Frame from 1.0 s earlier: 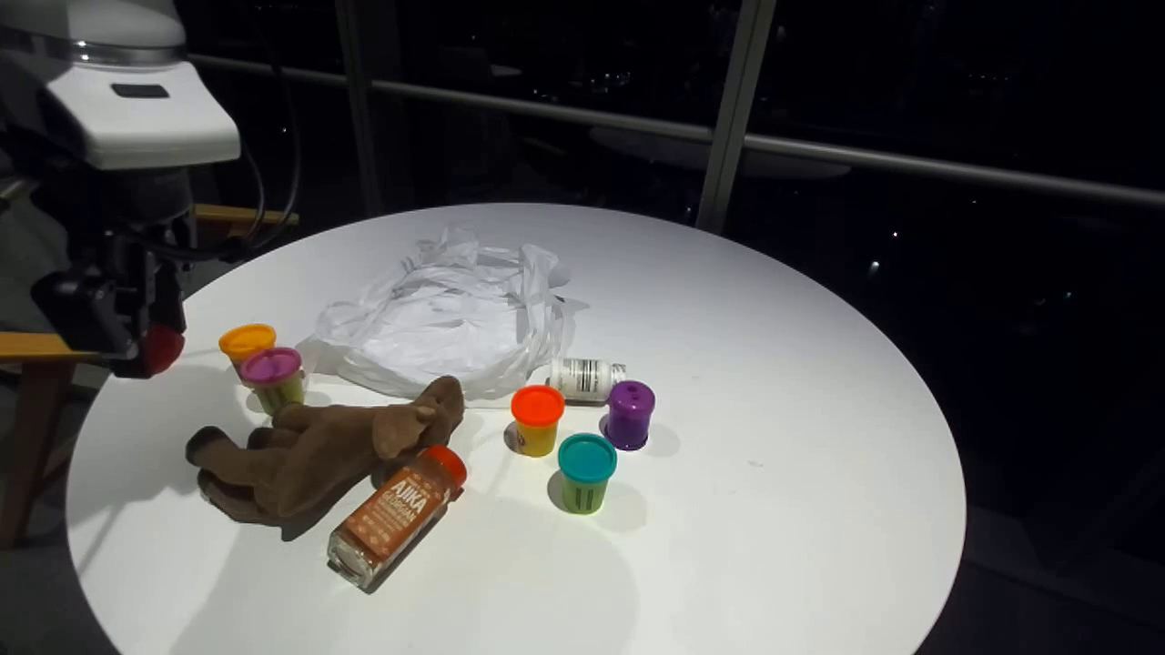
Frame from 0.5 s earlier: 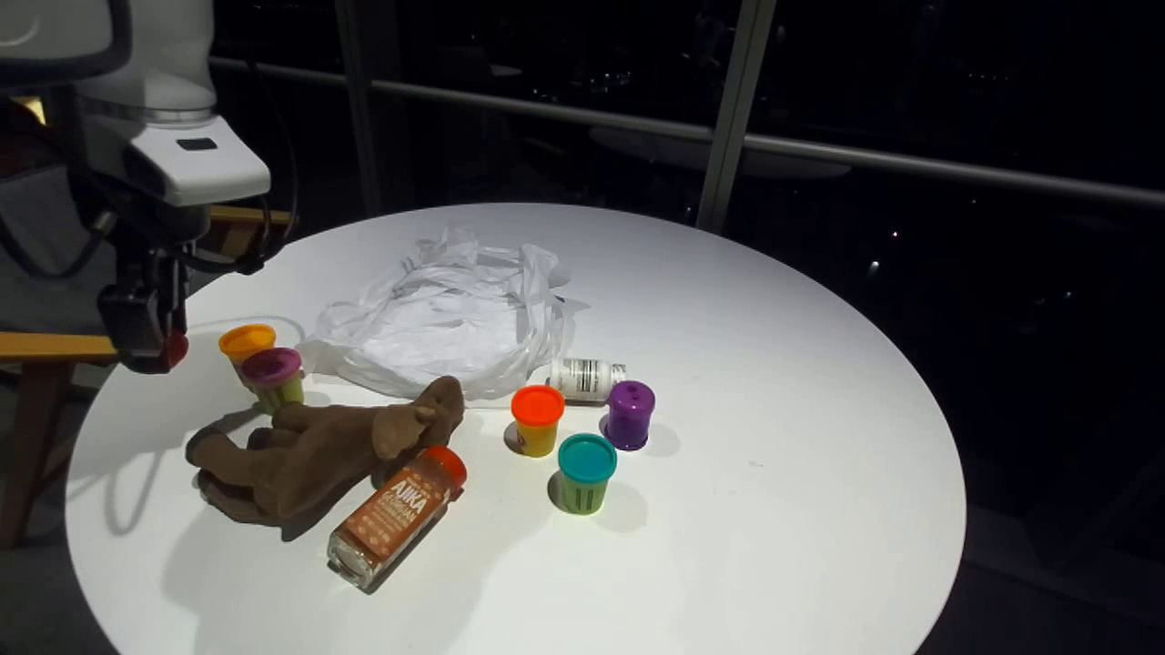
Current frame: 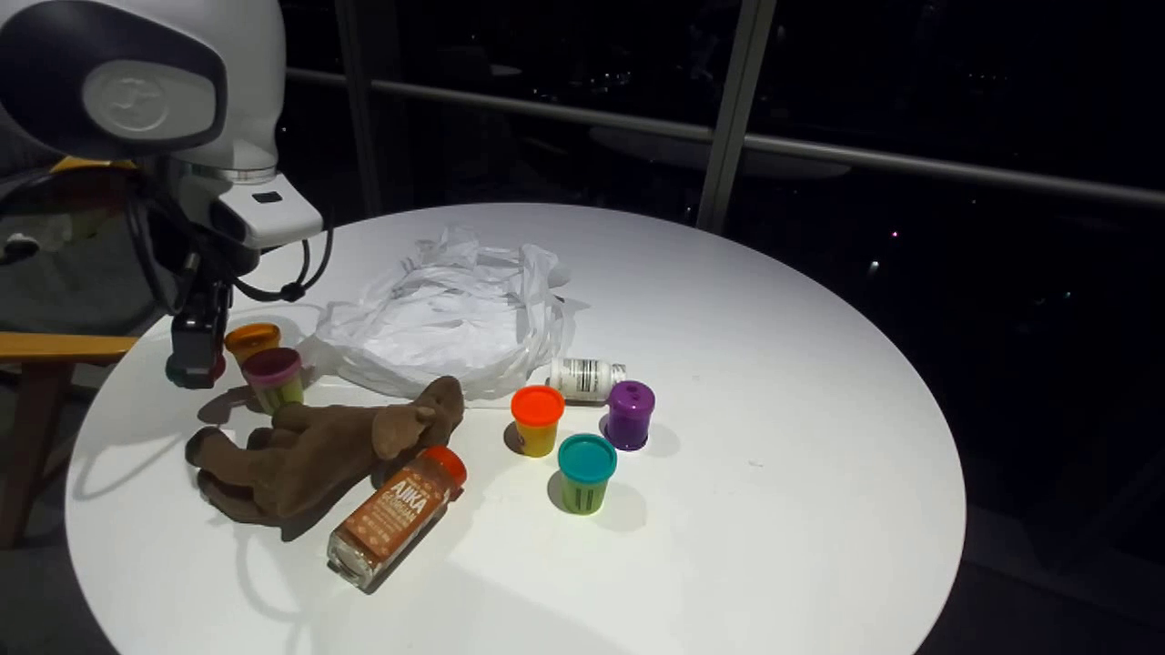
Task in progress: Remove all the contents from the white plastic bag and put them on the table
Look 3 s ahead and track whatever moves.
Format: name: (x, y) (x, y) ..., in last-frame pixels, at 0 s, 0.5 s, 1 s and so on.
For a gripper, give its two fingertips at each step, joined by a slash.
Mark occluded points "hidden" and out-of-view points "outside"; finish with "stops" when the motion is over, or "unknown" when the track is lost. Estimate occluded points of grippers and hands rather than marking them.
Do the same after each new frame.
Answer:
red toy strawberry: (197, 368) (206, 372) (191, 406) (131, 455) (177, 429) (175, 418) (173, 407)
gripper: (200, 383)/(208, 353) (223, 374)/(227, 346) (229, 377)/(233, 329) (246, 353)/(247, 304) (269, 248)/(270, 205) (115, 101)/(132, 79) outside

